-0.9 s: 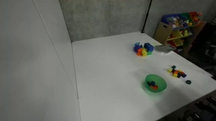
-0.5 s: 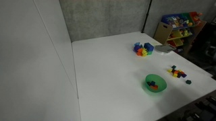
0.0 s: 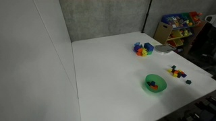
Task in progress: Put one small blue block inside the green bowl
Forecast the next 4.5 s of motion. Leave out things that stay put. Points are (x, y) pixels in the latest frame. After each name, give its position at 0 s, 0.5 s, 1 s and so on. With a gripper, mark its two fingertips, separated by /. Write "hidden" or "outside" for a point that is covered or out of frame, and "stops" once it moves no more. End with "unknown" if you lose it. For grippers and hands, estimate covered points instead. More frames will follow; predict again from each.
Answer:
small dark green block: (188, 82) (188, 82) (188, 82) (188, 82) (188, 82) (189, 82) (186, 78) (174, 71) (167, 72) (155, 85)
gripper: (208, 51)/(203, 58) (197, 59)/(192, 64) (193, 66)/(187, 71) (192, 75)/(186, 80) (192, 79)/(187, 84) (191, 81)/(188, 84) (188, 79)/(186, 81) (177, 71)/(176, 73) (170, 69)/(168, 72) (178, 60)/(172, 68)

